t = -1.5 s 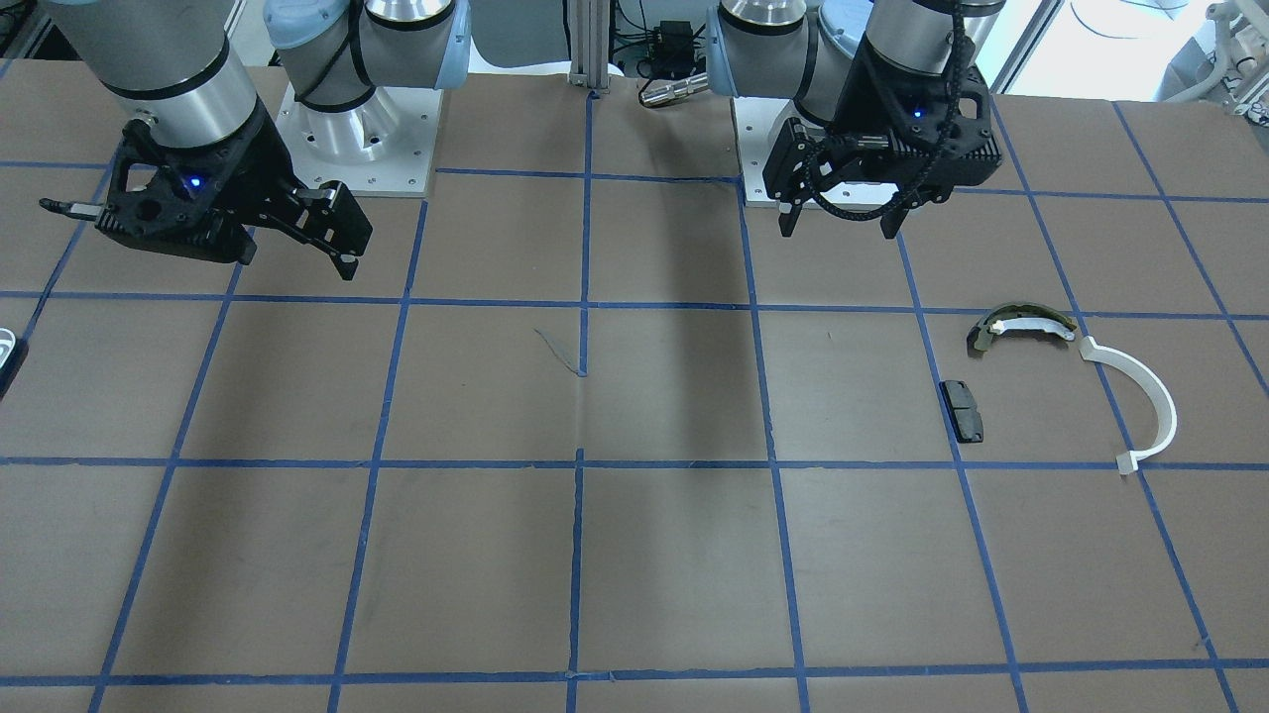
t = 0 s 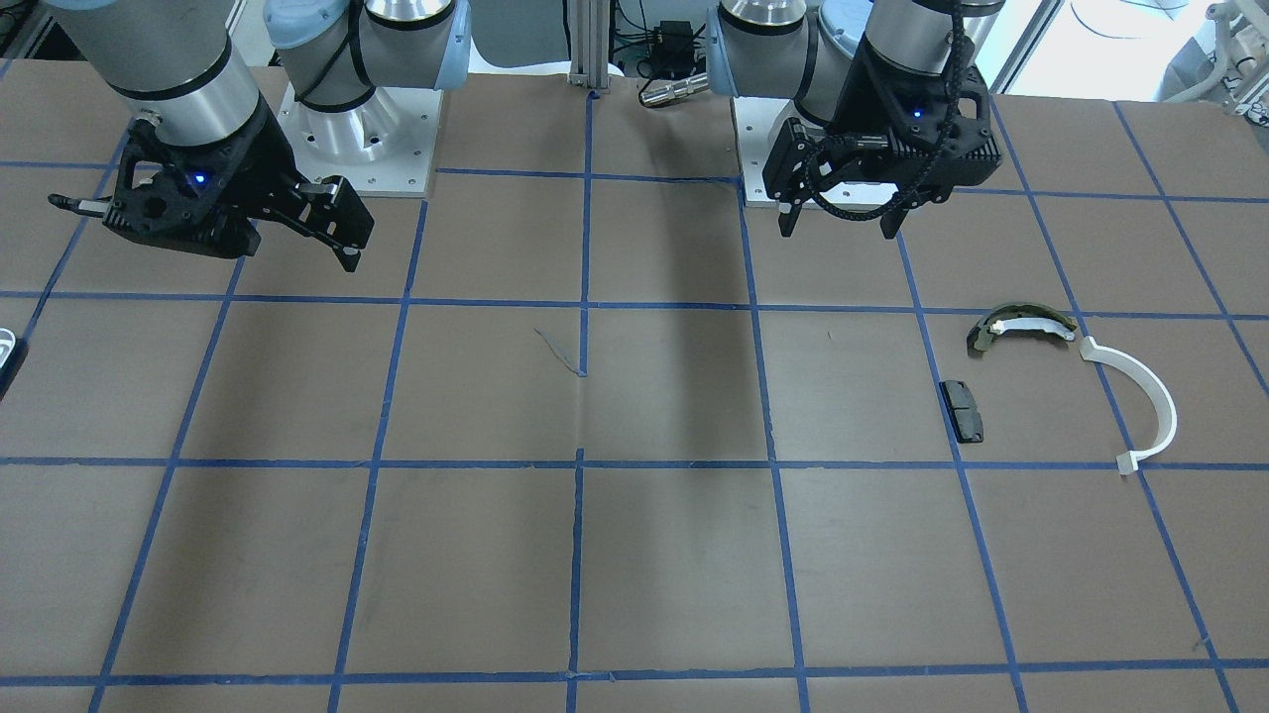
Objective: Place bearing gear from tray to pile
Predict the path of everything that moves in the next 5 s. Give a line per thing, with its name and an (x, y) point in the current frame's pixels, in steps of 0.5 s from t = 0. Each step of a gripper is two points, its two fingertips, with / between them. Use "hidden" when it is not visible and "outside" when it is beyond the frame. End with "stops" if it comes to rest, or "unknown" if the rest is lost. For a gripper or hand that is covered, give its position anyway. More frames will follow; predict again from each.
robot's right gripper: (352, 263)/(260, 249) (346, 265)/(254, 250) (329, 271)/(238, 254) (165, 294)/(80, 269) (25, 306)/outside outside outside outside outside outside outside

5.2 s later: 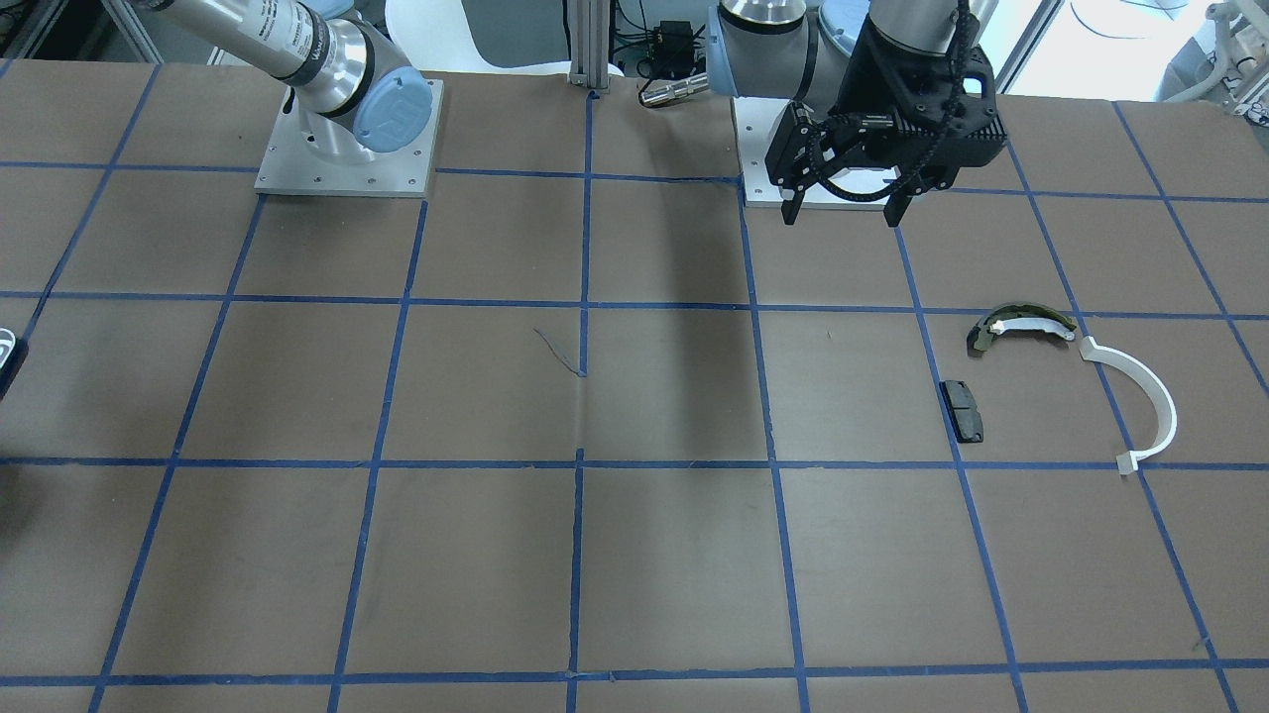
robot's left gripper: (884, 223)/(791, 221) (884, 222)/(791, 220) (884, 222)/(791, 219) (884, 221)/(791, 218) (884, 220)/(791, 218) (884, 220)/(791, 218) (883, 221)/(790, 219) (877, 233)/(785, 230) (853, 271)/(767, 270) (755, 341)/(681, 346) (699, 387)/(630, 389)
robot's right gripper: outside outside outside (152, 446)/(131, 442) (425, 437)/(406, 431) (581, 423)/(563, 417) (645, 409)/(628, 404) (652, 407)/(617, 398) (488, 462)/(415, 438) (224, 475)/(140, 458) (31, 433)/outside

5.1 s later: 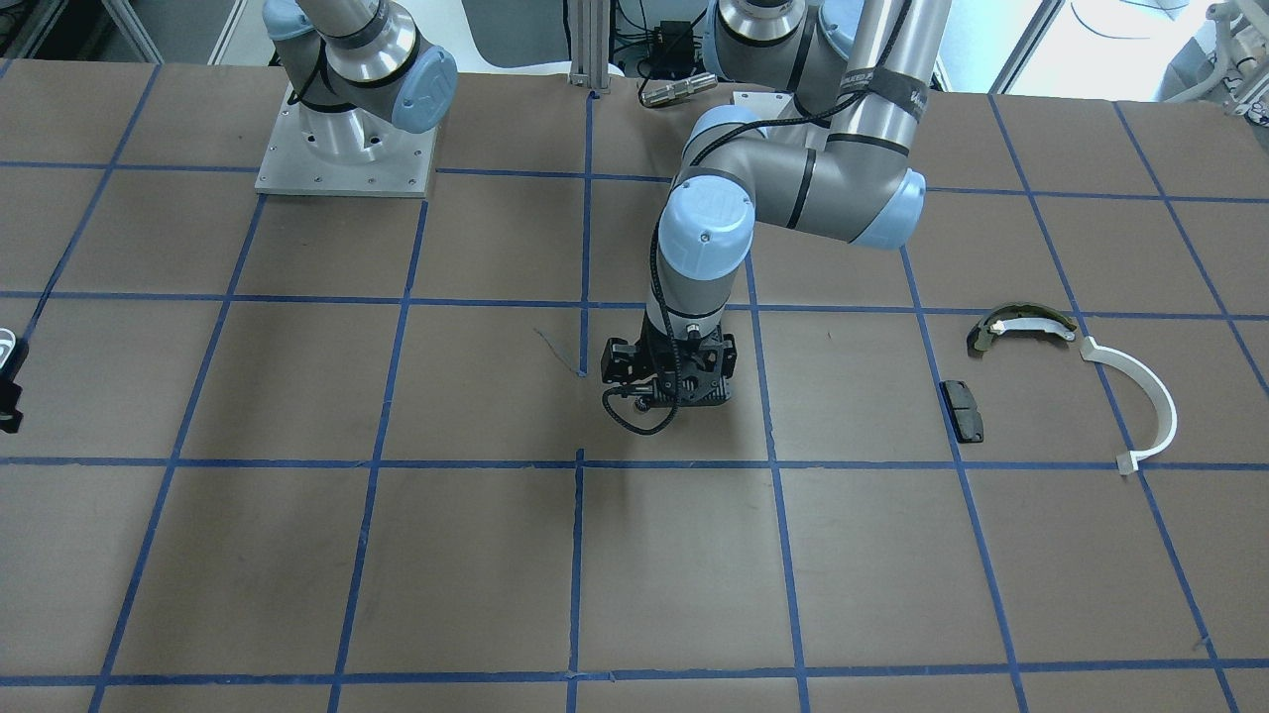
robot's left gripper: (695, 389)/(627, 391) (674, 398)/(608, 398) (657, 402)/(621, 403) (657, 407)/(639, 407) (750, 388)/(731, 388) (904, 394)/(885, 393) (1010, 408)/(992, 407) (1026, 421)/(999, 419) (1059, 408)/(994, 403) (1031, 368)/(958, 370) (955, 291)/(869, 300)
robot's right gripper: (14, 429)/outside outside outside outside outside outside outside outside outside outside (8, 446)/outside

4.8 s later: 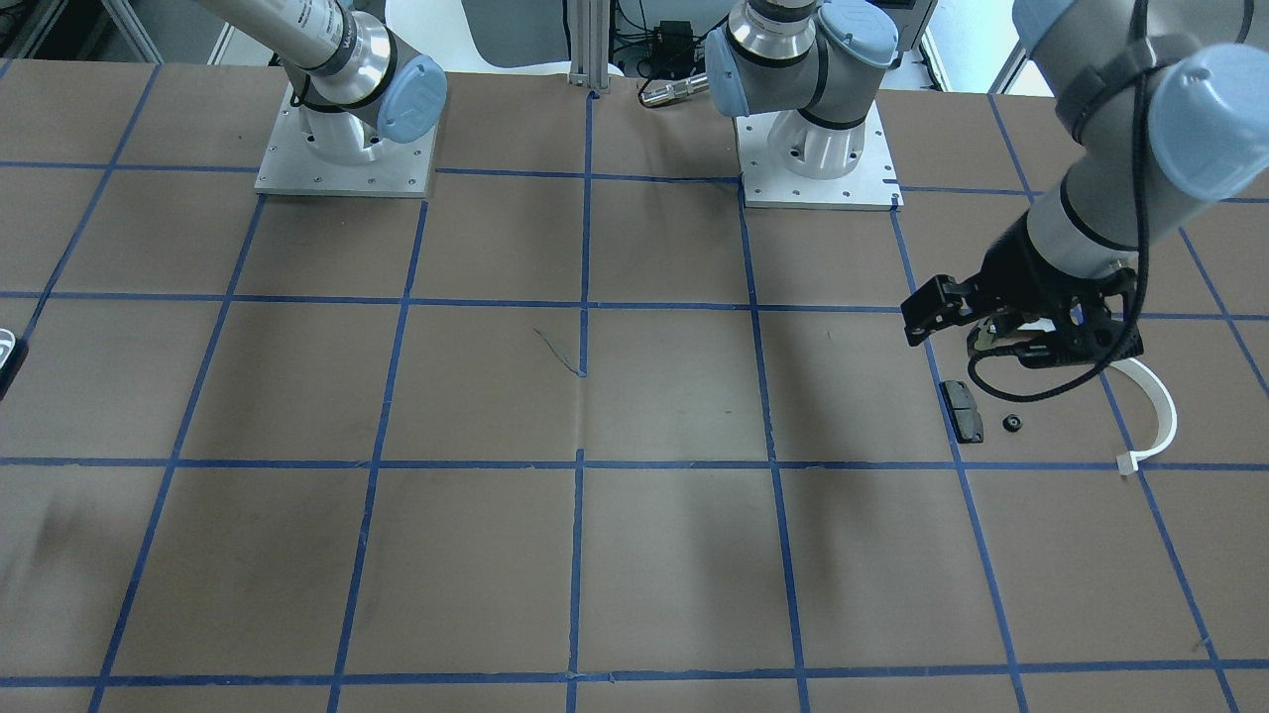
robot's left gripper: (991, 331)/(912, 338) (929, 268)/(837, 273) (926, 273)/(831, 273) (927, 270)/(832, 271) (927, 269)/(832, 270) (926, 269)/(831, 269) (917, 274)/(823, 275) (781, 325)/(695, 328) (684, 376)/(612, 379) (653, 384)/(587, 387) (646, 386)/(583, 388)
robot's right gripper: outside (154, 442)/(135, 442) (395, 441)/(377, 439) (559, 412)/(543, 408) (634, 386)/(616, 382) (622, 409)/(572, 397) (501, 421)/(424, 407) (363, 340)/(273, 329) (319, 292)/(221, 280) (298, 280)/(197, 263) (318, 276)/(219, 262)

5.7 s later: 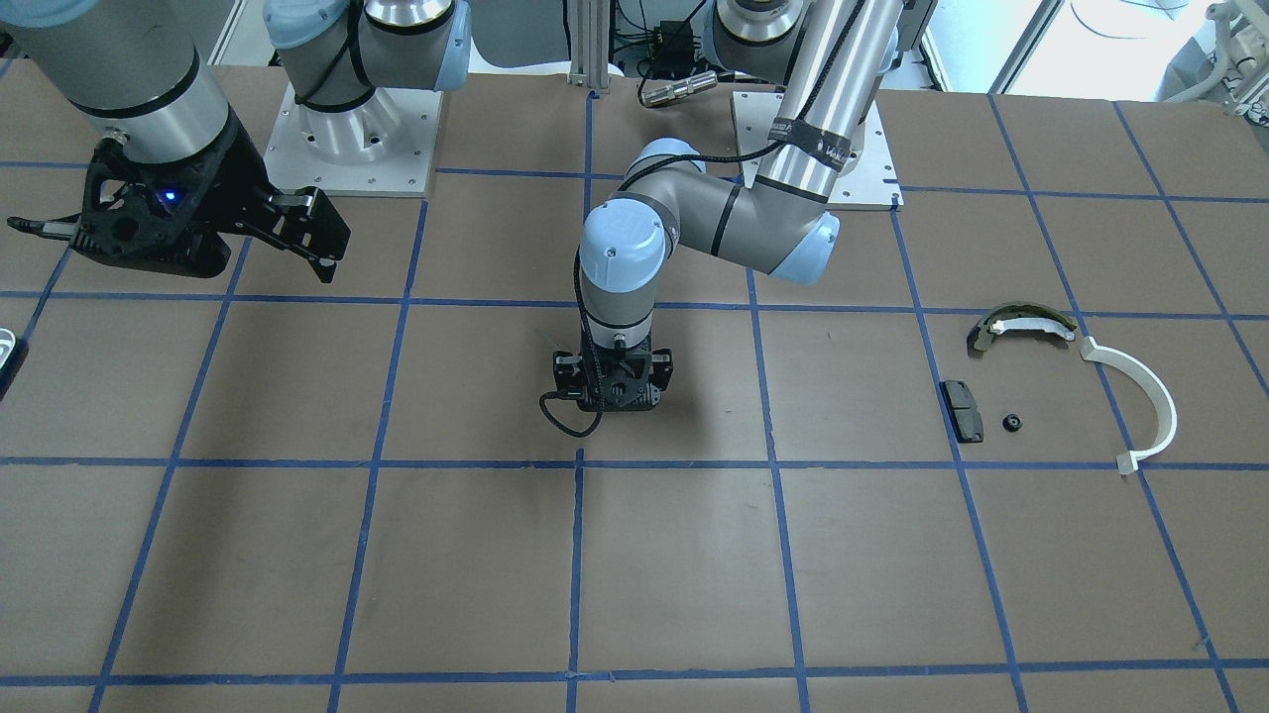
robot's left gripper: (632, 404)/(587, 405) (624, 408)/(604, 408) (711, 439)/(689, 438) (908, 437)/(886, 437) (1028, 421)/(1008, 419) (1050, 427)/(1030, 424) (1085, 427)/(1028, 421) (1095, 376)/(1023, 371) (1001, 277)/(917, 283) (896, 263)/(800, 259) (892, 225)/(796, 222)
robot's right gripper: (329, 274)/(232, 261) (353, 269)/(259, 256) (346, 270)/(252, 256) (345, 267)/(251, 252) (345, 262)/(251, 249) (342, 247)/(247, 235) stops

